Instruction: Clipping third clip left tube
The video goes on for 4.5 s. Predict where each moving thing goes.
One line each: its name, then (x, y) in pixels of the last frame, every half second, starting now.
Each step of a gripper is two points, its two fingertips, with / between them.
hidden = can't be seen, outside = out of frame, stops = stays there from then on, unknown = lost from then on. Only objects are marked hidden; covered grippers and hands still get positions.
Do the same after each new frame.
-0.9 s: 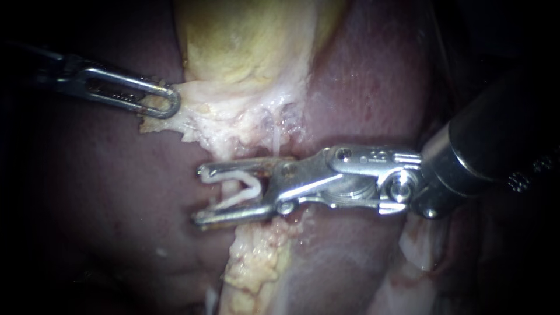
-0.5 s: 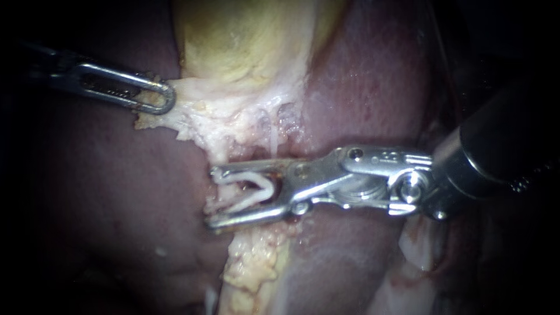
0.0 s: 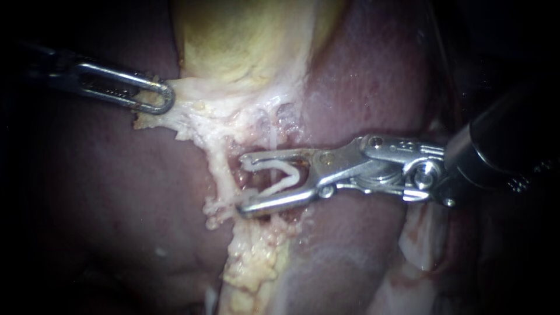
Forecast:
white surgical clip: (270, 179) (267, 181) (241, 182) (229, 179) (226, 175) (223, 172) (220, 170) (217, 168) (212, 167) (208, 165)
pale tissue tube: (224, 182) (224, 182) (208, 180) (205, 177) (210, 174) (214, 173) stops
right gripper: (242, 160)/(239, 212) (239, 164)/(242, 212) (216, 165)/(211, 213) (208, 162)/(198, 210) (209, 156)/(198, 203) (204, 152)/(194, 199) (195, 151)/(189, 197) (186, 149)/(183, 195) (181, 154)/(178, 184) (178, 159)/(174, 174)

